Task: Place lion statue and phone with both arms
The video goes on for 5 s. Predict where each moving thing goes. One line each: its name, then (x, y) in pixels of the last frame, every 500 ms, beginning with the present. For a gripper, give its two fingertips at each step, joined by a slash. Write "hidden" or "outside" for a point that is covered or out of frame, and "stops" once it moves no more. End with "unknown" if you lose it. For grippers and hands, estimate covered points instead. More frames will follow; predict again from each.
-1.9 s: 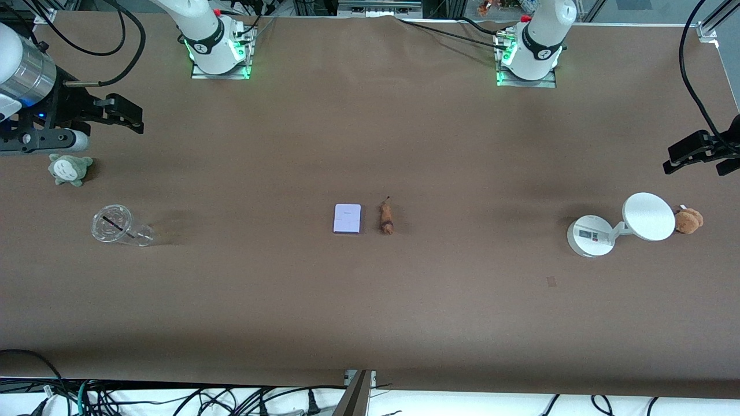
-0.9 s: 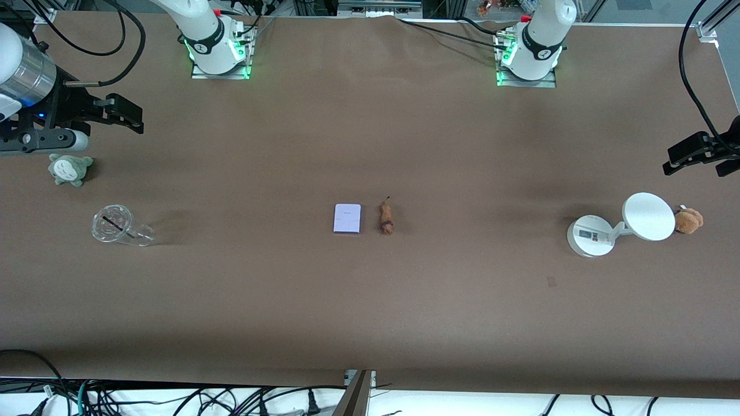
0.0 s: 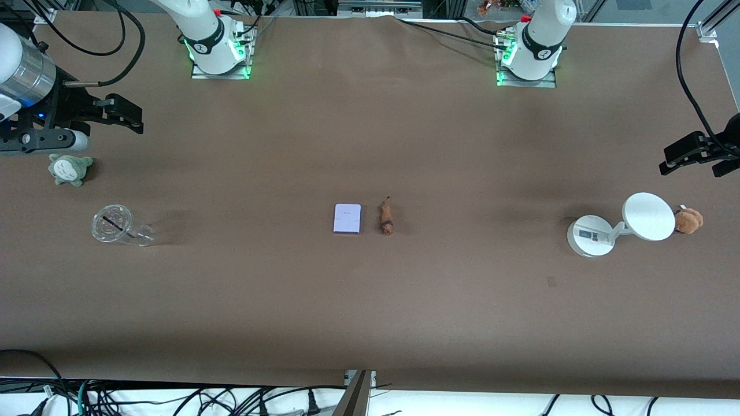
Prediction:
small brown lion statue: (386, 216) (386, 216) (386, 216) (386, 216) (386, 216) (386, 216) (386, 216) hidden hidden hidden (464, 223)
robot's left gripper: (663, 170)/(713, 172) (651, 170)/(701, 173) (652, 170)/(702, 173) (601, 181)/(646, 187) (579, 184)/(618, 190) (465, 192)/(501, 187) (395, 208)/(426, 199) (374, 221)/(404, 211) (372, 223)/(398, 214) (378, 224)/(389, 220) (419, 235)/(432, 232)
robot's right gripper: (90, 131)/(139, 129) (90, 136)/(138, 134) (85, 140)/(134, 139) (86, 140)/(134, 139) (87, 140)/(135, 139) (87, 140)/(135, 139) (87, 140)/(135, 139) (86, 140)/(134, 139) (86, 142)/(134, 141) (104, 151)/(150, 150) (134, 169)/(176, 167)

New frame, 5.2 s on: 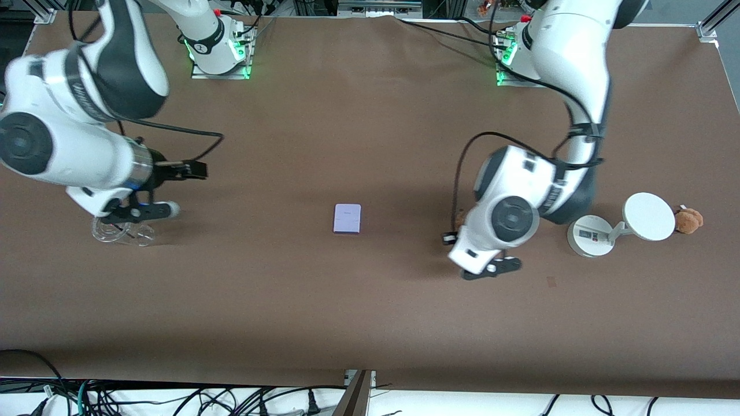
small brown lion statue: (464, 223) (514, 232) (528, 236) (538, 236) stops
lavender folded phone: (347, 218) (347, 218) (347, 218) (347, 218) (346, 219) (342, 221) (338, 223) (316, 227) (250, 236) (193, 243) (191, 241)
robot's left gripper: (458, 238)/(471, 235) (508, 238)/(521, 236) (521, 242)/(534, 241) (538, 243)/(550, 241) (538, 242)/(549, 241) (536, 241)/(548, 240) (530, 241)/(559, 239) (538, 237)/(570, 235) (565, 208)/(603, 206) (614, 142)/(660, 140) (629, 159)/(673, 154)
robot's right gripper: (163, 180)/(203, 175) (264, 201)/(300, 199) (319, 209)/(351, 211) (330, 217)/(360, 220) (331, 217)/(360, 220) (333, 216)/(362, 218) (335, 217)/(360, 219) (306, 229)/(332, 231) (225, 242)/(253, 243) (174, 243)/(202, 242) (176, 239)/(203, 238)

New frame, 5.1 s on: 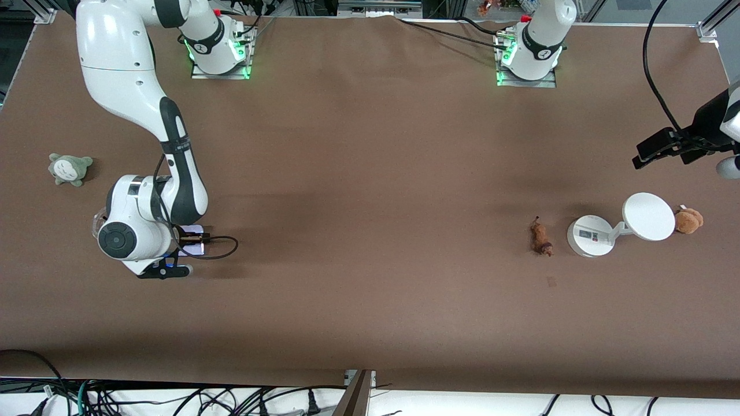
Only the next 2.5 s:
robot's left gripper: (636, 164)/(680, 159) (651, 176)/(697, 171) (647, 182)/(694, 177) (647, 182)/(694, 178) (648, 182)/(694, 177) (643, 170)/(690, 164)
robot's right gripper: (176, 239)/(202, 238) (170, 238)/(197, 238) (157, 243)/(191, 242) (121, 210)/(160, 208) (86, 154)/(133, 148) (53, 114)/(102, 109)

